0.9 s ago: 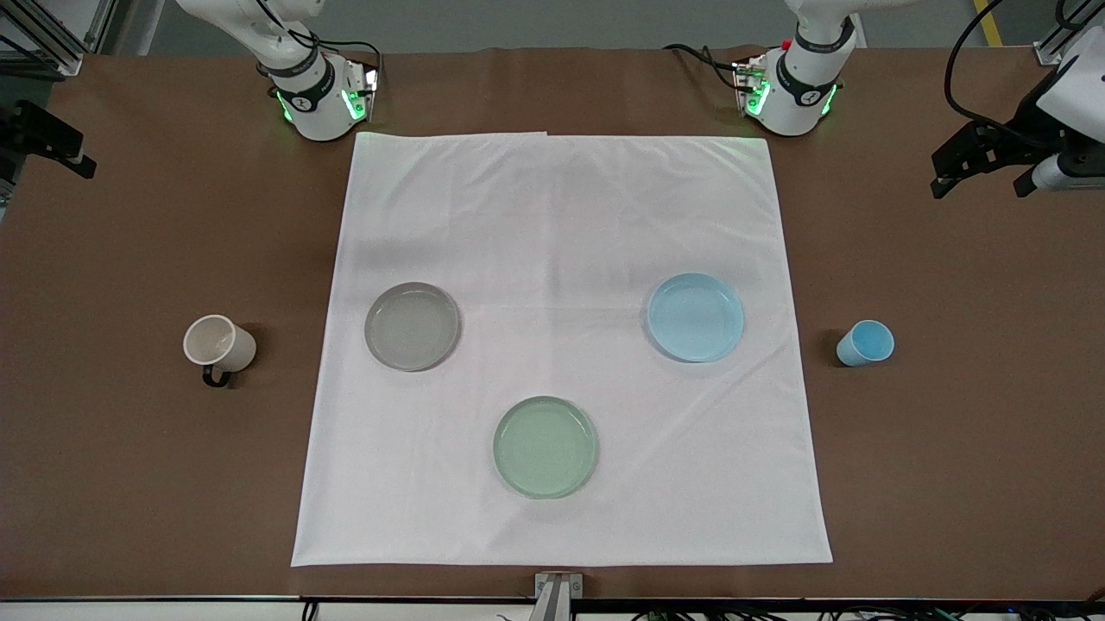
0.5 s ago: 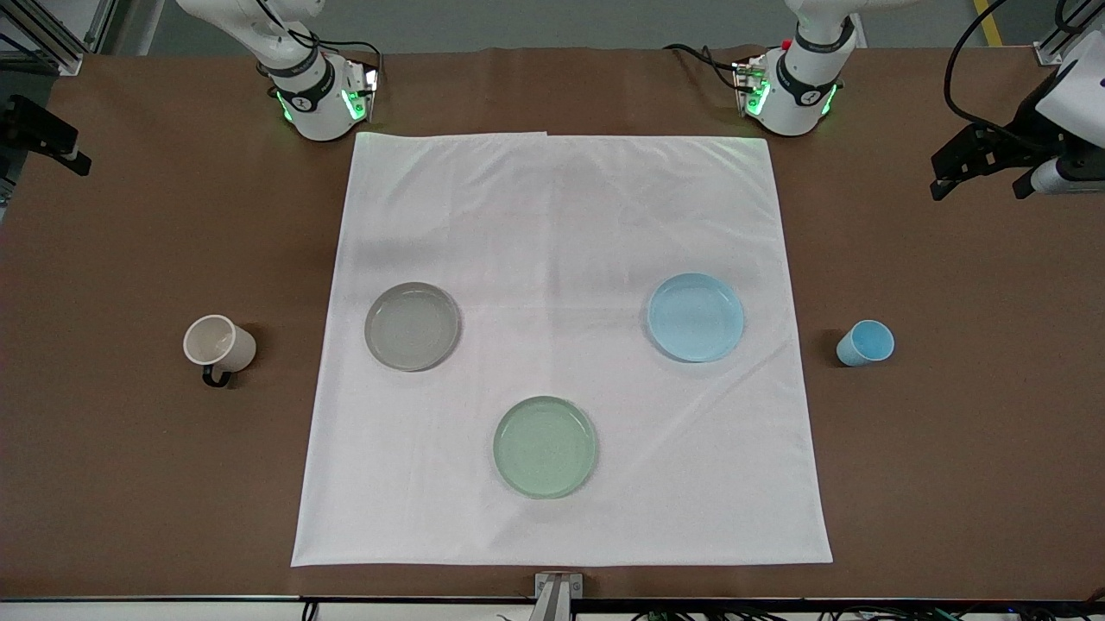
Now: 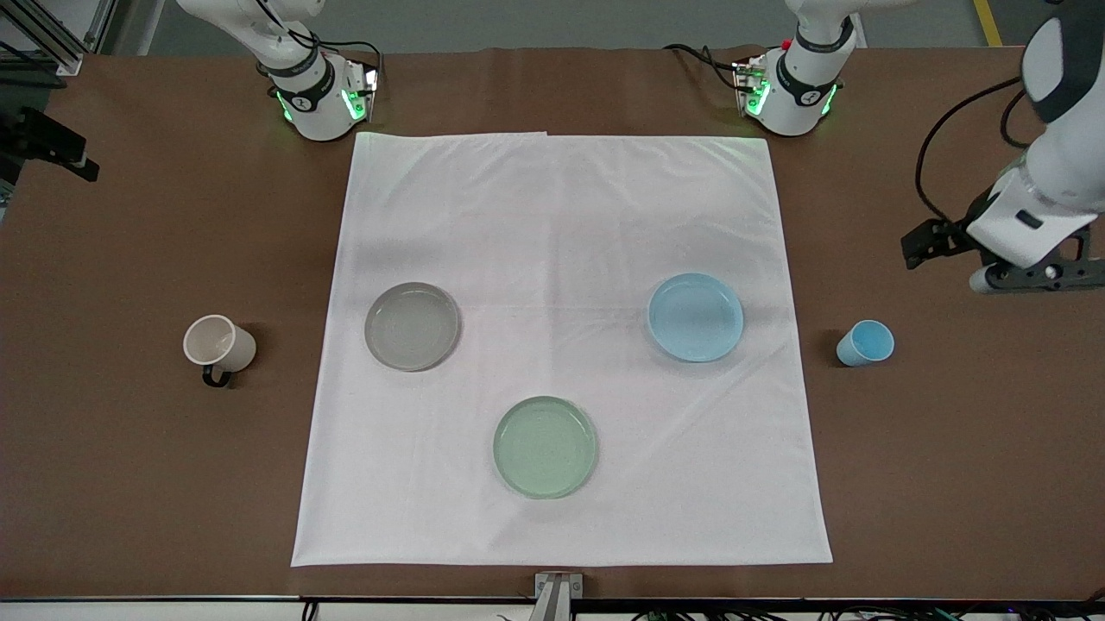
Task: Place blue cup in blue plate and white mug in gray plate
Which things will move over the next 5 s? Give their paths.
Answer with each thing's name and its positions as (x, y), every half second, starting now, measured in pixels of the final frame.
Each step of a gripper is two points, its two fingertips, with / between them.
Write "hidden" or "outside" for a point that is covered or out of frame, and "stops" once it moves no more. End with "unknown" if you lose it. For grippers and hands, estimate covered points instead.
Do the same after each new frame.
blue cup: (865, 343) (865, 343) (865, 343) (860, 345) (792, 332) (733, 321) (720, 318) (706, 316) stops
white mug with black handle: (219, 347) (219, 347) (219, 347) (219, 347) (219, 347) (229, 345) (286, 335) (343, 325) (384, 317) (394, 312) (397, 314)
robot's left gripper: (911, 262)/(980, 259) (882, 332)/(934, 323) (876, 346)/(908, 339) (876, 347)/(881, 346) (838, 341)/(840, 341) (733, 314)/(735, 314) (708, 314)/(717, 311) (738, 336)/(779, 318) (886, 315)/(944, 296) (946, 251)/(1021, 241) (963, 210)/(1037, 204)
robot's right gripper: (20, 175)/(94, 174) (79, 325)/(139, 328) (125, 377)/(175, 384) (175, 378)/(210, 382) (195, 373)/(224, 377) (206, 374)/(218, 376) (232, 375)/(240, 376) (322, 360)/(331, 362) (386, 343)/(396, 345) stops

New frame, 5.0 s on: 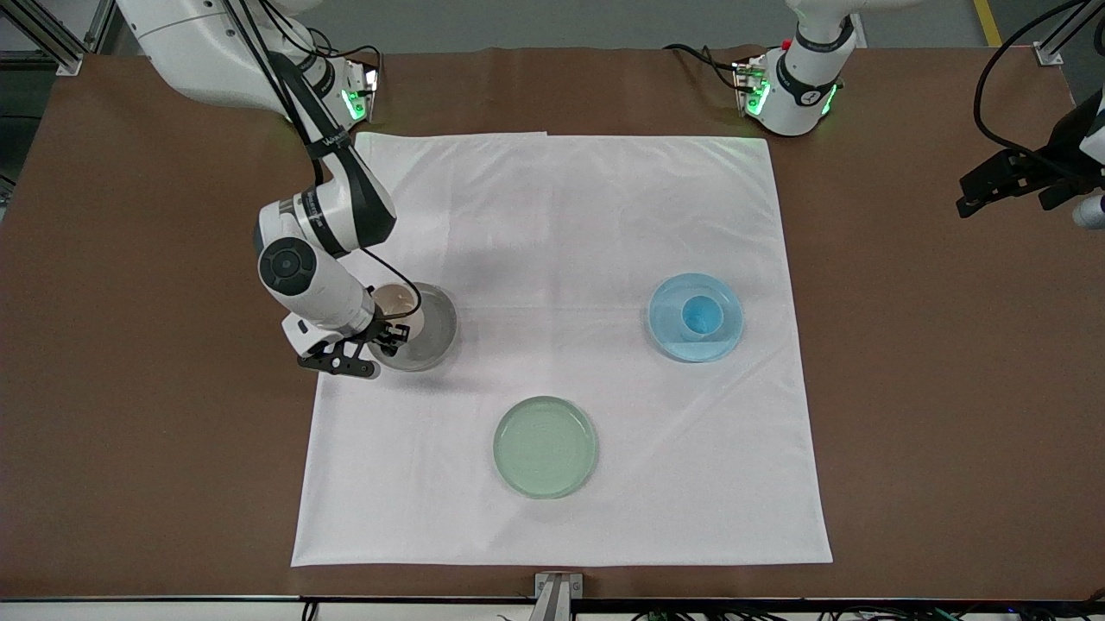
robot's left gripper: (964, 210)/(1039, 204) (952, 206)/(1024, 201) (955, 207)/(1028, 201) (954, 208)/(1026, 202) (950, 207)/(1022, 202) (933, 203)/(1005, 201) (924, 202)/(996, 200) stops
robot's right gripper: (384, 343)/(393, 344) (385, 341)/(400, 344) (339, 354)/(387, 358) (205, 347)/(261, 348) (103, 317)/(164, 323) (85, 303)/(148, 309) (67, 282)/(133, 288) (51, 252)/(122, 254) (49, 213)/(120, 213) (29, 197)/(101, 196) (23, 185)/(97, 184)

